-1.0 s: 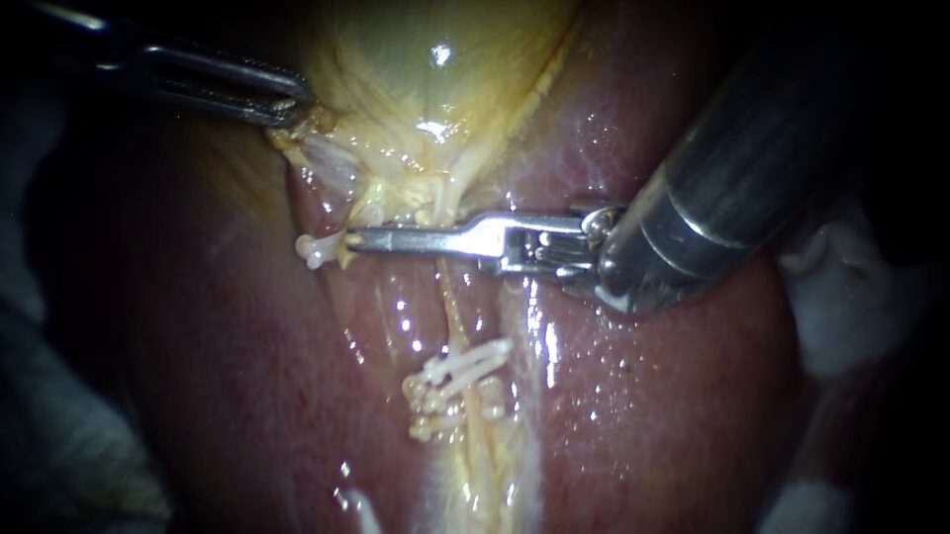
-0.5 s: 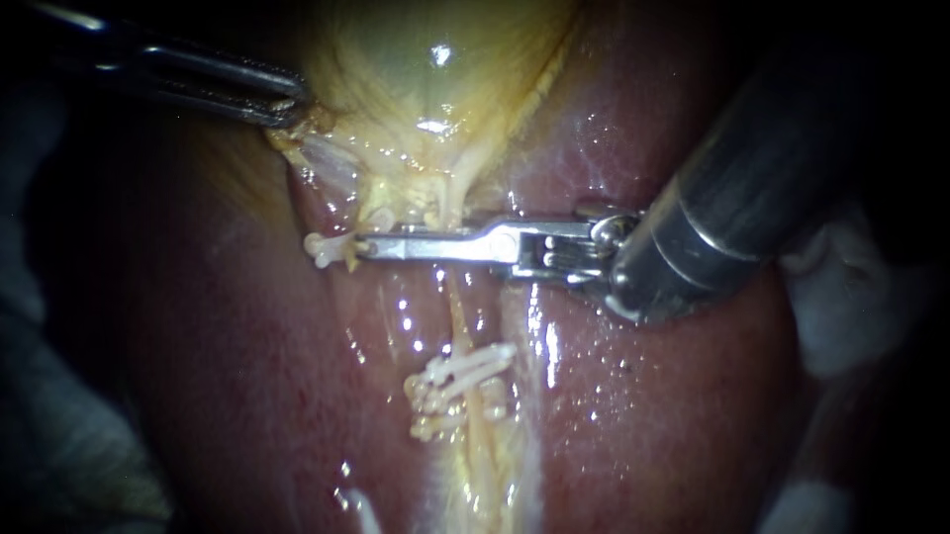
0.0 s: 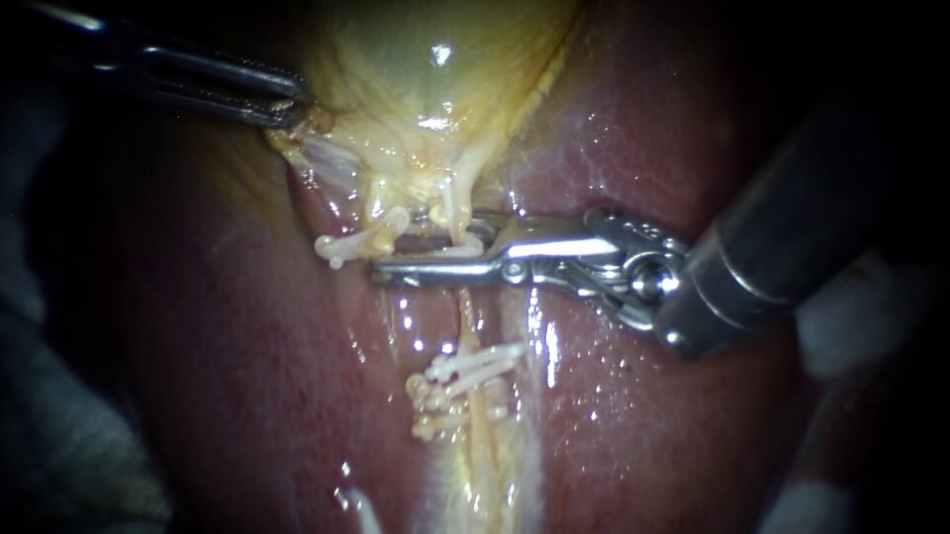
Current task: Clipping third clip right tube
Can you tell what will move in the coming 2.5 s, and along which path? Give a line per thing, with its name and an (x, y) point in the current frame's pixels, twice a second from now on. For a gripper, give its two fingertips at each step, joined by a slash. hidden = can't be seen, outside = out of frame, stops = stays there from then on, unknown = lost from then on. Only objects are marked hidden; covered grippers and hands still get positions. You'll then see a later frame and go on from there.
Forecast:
white surgical clip: (432, 249) (444, 277) (436, 273) (433, 266) (429, 258) (426, 252)
right gripper: (371, 273)/(390, 221) (386, 316)/(396, 243) (376, 322)/(382, 245) (369, 305)/(375, 247) (363, 289)/(368, 250) (358, 276)/(362, 252)

